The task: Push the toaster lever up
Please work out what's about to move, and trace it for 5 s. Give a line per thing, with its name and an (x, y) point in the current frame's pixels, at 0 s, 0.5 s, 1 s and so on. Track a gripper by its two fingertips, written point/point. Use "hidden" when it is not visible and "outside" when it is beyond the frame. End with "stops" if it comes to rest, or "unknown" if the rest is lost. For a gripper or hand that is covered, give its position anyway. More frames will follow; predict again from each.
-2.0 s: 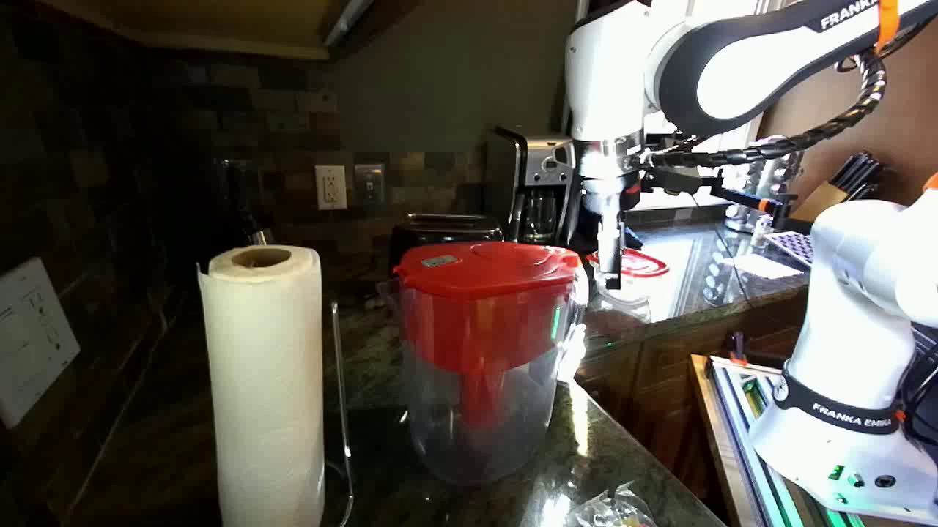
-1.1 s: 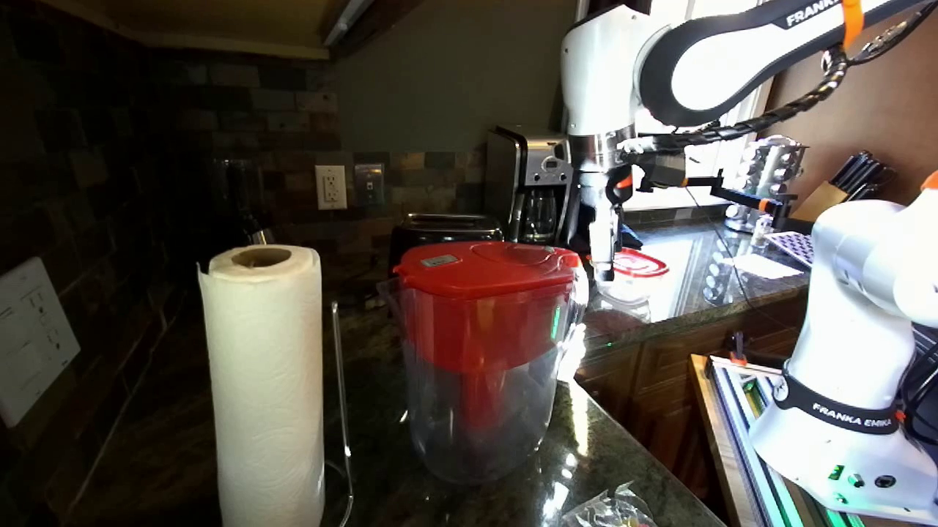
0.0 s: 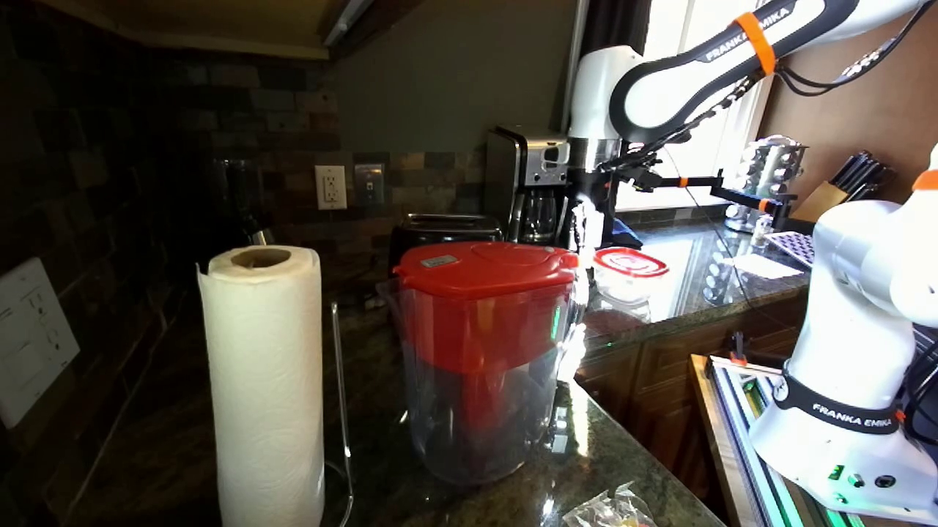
gripper: (573, 249)/(584, 265) (576, 254)/(588, 269) (572, 250)/(583, 266) (559, 241)/(569, 257) (559, 249)/(572, 263) (545, 252)/(556, 267) (531, 253)/(542, 268) (528, 254)/(539, 269) (527, 256)/(537, 270) (524, 259)/(533, 273) (520, 262)/(528, 277)

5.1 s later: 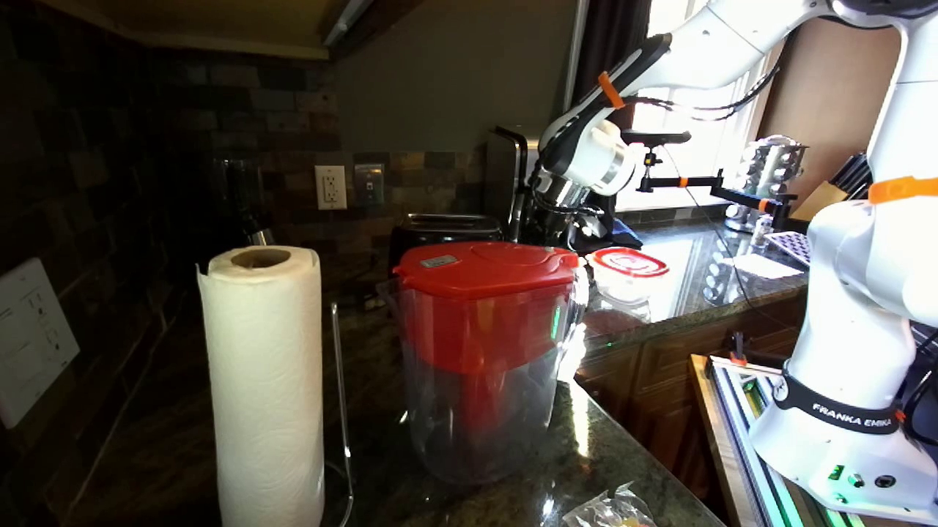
gripper: (519, 263)/(528, 277) (516, 267)/(525, 281) (513, 268)/(521, 282) (509, 268)/(518, 281) (507, 272)/(513, 282) (506, 275)/(511, 284) (504, 274)/(509, 282) stops

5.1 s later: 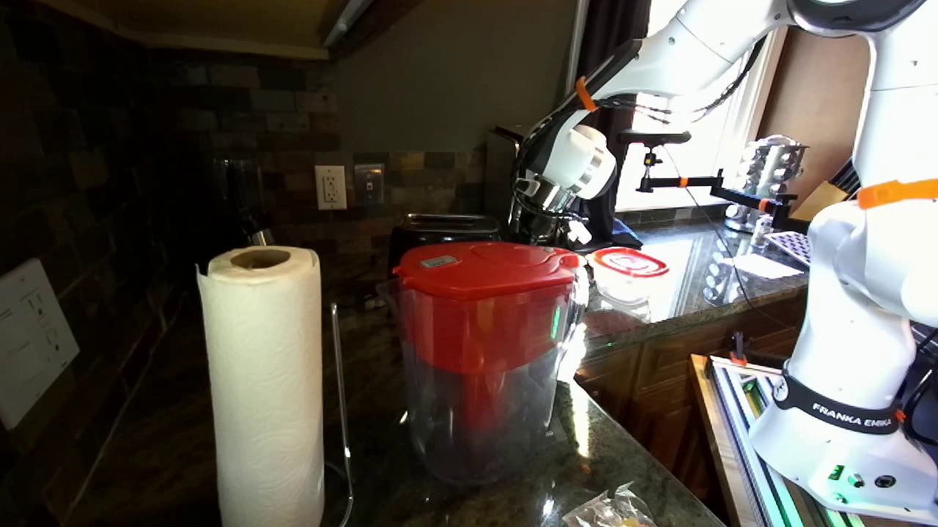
gripper: (504, 275)/(506, 277) (505, 276)/(506, 279) (505, 279)/(507, 281) (506, 281)/(507, 284) (506, 283)/(508, 285) (506, 284)/(510, 290) (506, 283)/(517, 296) (509, 276)/(521, 291) (513, 270)/(524, 286) (516, 265)/(527, 281) (521, 258)/(532, 274)

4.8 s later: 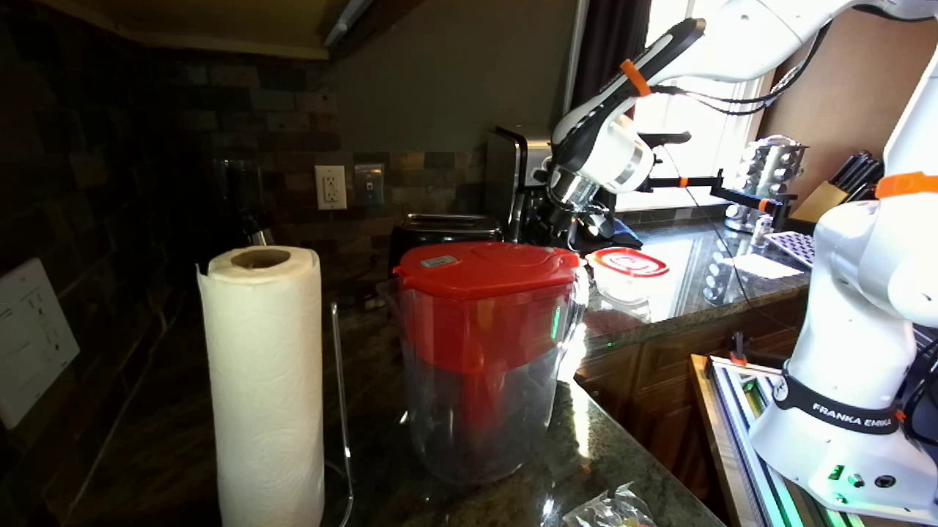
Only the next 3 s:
gripper: (519, 260)/(530, 277) (524, 255)/(536, 271) (530, 249)/(542, 265) (536, 244)/(549, 259) (543, 238)/(555, 252) (547, 232)/(559, 246) (549, 229)/(560, 243)

